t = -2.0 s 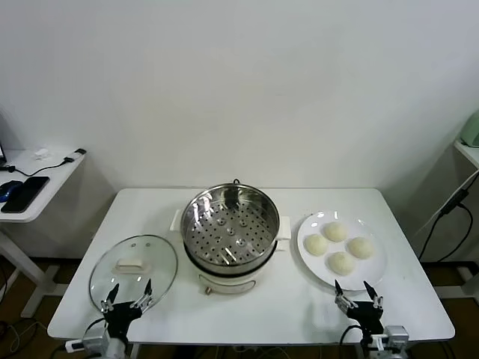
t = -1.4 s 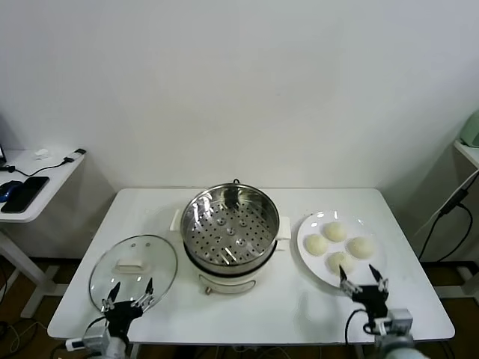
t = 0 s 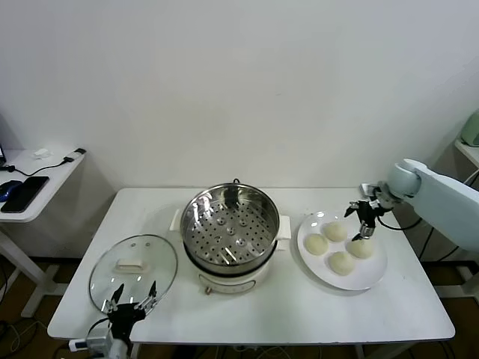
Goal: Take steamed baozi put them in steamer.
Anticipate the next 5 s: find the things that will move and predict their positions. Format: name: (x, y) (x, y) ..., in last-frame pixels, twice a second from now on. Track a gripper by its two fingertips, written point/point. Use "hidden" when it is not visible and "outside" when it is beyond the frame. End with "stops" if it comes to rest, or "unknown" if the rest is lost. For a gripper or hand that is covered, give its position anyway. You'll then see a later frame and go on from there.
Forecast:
white baozi: (335, 231) (335, 231) (334, 232) (332, 228) (311, 200) (265, 187) (241, 204) (236, 207) (234, 210) stops
robot's left gripper: (122, 282)/(153, 279) (125, 284)/(156, 280) (126, 284)/(157, 281) (125, 284)/(157, 281) (127, 282)/(159, 279) (129, 277)/(161, 275) stops
robot's right gripper: (345, 219)/(351, 242) (336, 221)/(341, 243) (336, 224)/(340, 243) (333, 221)/(336, 235) (295, 171)/(304, 186) (241, 200)/(258, 208) (228, 204)/(246, 207) (221, 208)/(246, 213) (231, 190)/(258, 198) (299, 192)/(324, 211) (324, 216)/(334, 241)

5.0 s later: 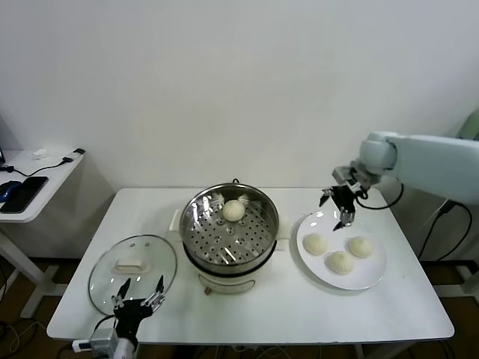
white baozi: (316, 244) (316, 244) (315, 244) (309, 231) (297, 202) (254, 199) (218, 217) (211, 224) (208, 227) stops
robot's left gripper: (129, 276)/(160, 273) (128, 281)/(160, 277) (128, 282)/(160, 279) (129, 283)/(161, 280) (129, 280)/(161, 277) (136, 277)/(169, 275) (141, 281)/(173, 279) stops
robot's right gripper: (324, 216)/(334, 241) (317, 228)/(322, 251) (316, 234)/(320, 256) (318, 229)/(321, 248) (300, 187)/(303, 207) (235, 199)/(236, 222) (221, 211)/(220, 233) (212, 218)/(211, 240) (213, 211)/(214, 237) (276, 195)/(282, 220) (343, 224)/(352, 250)

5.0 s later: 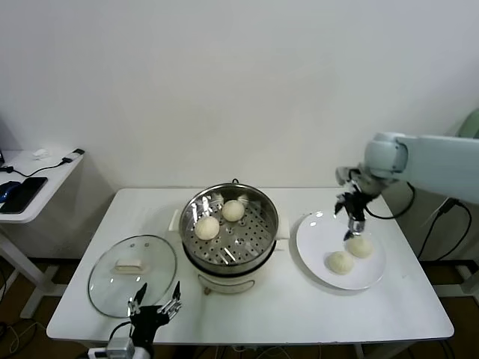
white baozi: (341, 263) (341, 263) (340, 263) (335, 241) (330, 219) (289, 205) (242, 214) (228, 246) (224, 251) stops
robot's right gripper: (343, 224)/(352, 250) (340, 242)/(346, 267) (339, 250)/(345, 275) (341, 254)/(346, 275) (333, 218)/(340, 238) (267, 178)/(283, 197) (224, 227)/(247, 236) (216, 249)/(240, 253) (213, 241)/(243, 247) (272, 194)/(296, 214) (352, 206)/(365, 231)

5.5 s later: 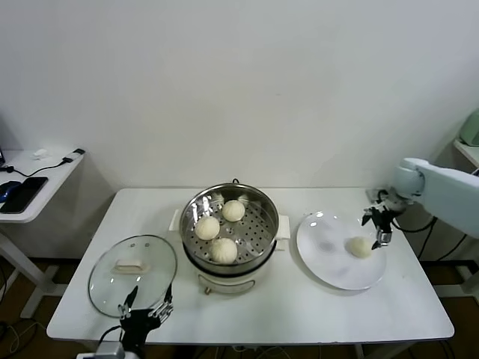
white baozi: (360, 247) (359, 247) (358, 245) (335, 211) (287, 193) (269, 212) (251, 230) stops
robot's left gripper: (136, 284)/(169, 281) (135, 287)/(168, 284) (137, 286)/(170, 283) (141, 281)/(174, 279) (147, 276)/(179, 275) (148, 276)/(180, 274) (151, 278)/(183, 276) (149, 278)/(182, 276) (142, 268)/(175, 266) (130, 255)/(163, 253) (120, 248)/(154, 247)
robot's right gripper: (363, 229)/(372, 252) (357, 236)/(365, 260) (358, 236)/(364, 253) (332, 195)/(338, 214) (272, 187)/(277, 208) (253, 210)/(256, 230) (252, 221)/(256, 242) (246, 212)/(251, 238) (242, 153)/(237, 179) (298, 128)/(279, 147) (356, 165)/(330, 173)

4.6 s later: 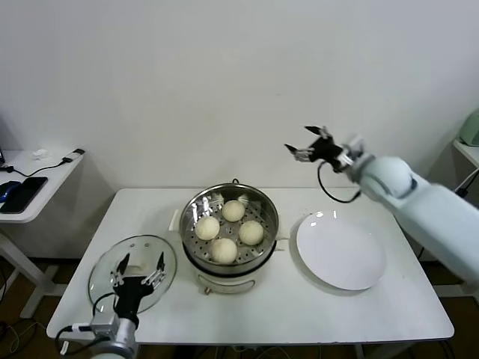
glass lid with white handle: (133, 275) (133, 275) (133, 275) (133, 275) (133, 275) (132, 275) (130, 275) (125, 274) (112, 248) (127, 215) (182, 213)
robot's left gripper: (128, 252)/(161, 251) (118, 248)/(152, 248) (101, 251)/(137, 253) (106, 260)/(129, 272) (114, 260)/(126, 274) (121, 249)/(130, 263) (125, 250)/(130, 258) (125, 256)/(126, 257) (108, 231)/(110, 232) (117, 192)/(118, 193) (175, 185)/(176, 187)
robot's right gripper: (311, 132)/(289, 149) (362, 179)/(335, 186) (367, 242)/(340, 243) (368, 257)/(340, 257) (369, 263)/(340, 262) (372, 264)/(342, 264) (369, 263)/(340, 263) (369, 261)/(339, 261) (367, 259)/(336, 261) (364, 262)/(333, 264) (363, 263)/(333, 266)

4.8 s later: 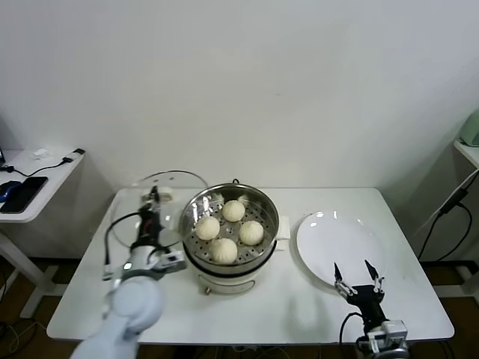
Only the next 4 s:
glass lid with white handle: (161, 210) (213, 216) (232, 218) (229, 224) stops
robot's left gripper: (151, 186)/(152, 187) (205, 190)/(206, 192) (228, 191)/(229, 193) (227, 198)/(227, 200) (227, 199)/(227, 201) (225, 195)/(228, 208) (216, 193)/(227, 214) (165, 187)/(196, 202) (116, 227)/(150, 229)
robot's right gripper: (363, 262)/(332, 265) (367, 263)/(336, 265) (372, 263)/(340, 264) (375, 259)/(343, 260) (375, 259)/(343, 260) (375, 259)/(342, 259) (369, 259)/(337, 260) stops

